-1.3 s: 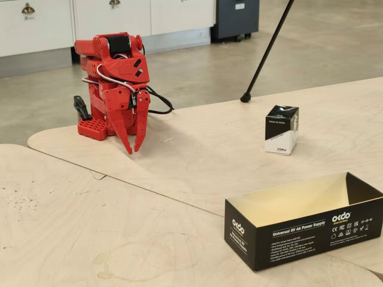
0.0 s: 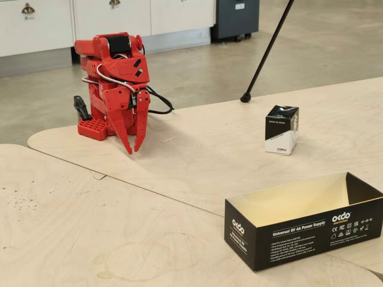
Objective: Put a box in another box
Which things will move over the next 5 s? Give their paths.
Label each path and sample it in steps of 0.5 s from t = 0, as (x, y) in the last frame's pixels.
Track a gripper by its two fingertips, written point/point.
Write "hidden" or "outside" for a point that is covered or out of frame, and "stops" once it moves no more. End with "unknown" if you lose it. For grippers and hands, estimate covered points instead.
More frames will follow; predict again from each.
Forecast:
small black and white box: (282, 130) (282, 130) (282, 130) (282, 130) (282, 130) (282, 130) (282, 130) (282, 130) (282, 130) (281, 129) (292, 113)
red robot gripper: (130, 154)/(136, 151) (130, 154)/(136, 151) (130, 154)/(136, 151) (133, 150)/(140, 146) (144, 129)/(161, 121) (164, 106)/(191, 97) (229, 71)/(265, 56) (258, 84)/(299, 71) (268, 109)/(311, 99) (268, 124)/(301, 120) (275, 111)/(307, 109)

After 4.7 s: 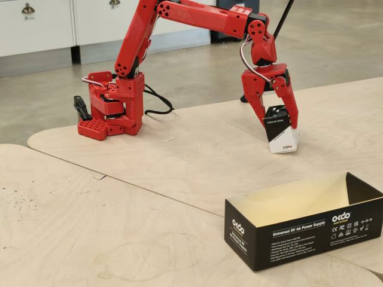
small black and white box: (281, 129) (300, 103) (312, 118) (306, 144) (300, 170) (294, 196) stops
red robot gripper: (267, 129)/(295, 128) (280, 99)/(314, 97) (285, 119)/(323, 110) (269, 110)/(309, 95) (254, 101)/(295, 80) (238, 91)/(281, 65) (193, 117)/(217, 103) (155, 140)/(163, 137) (142, 151)/(146, 148) (133, 153)/(138, 151) (132, 154)/(138, 151)

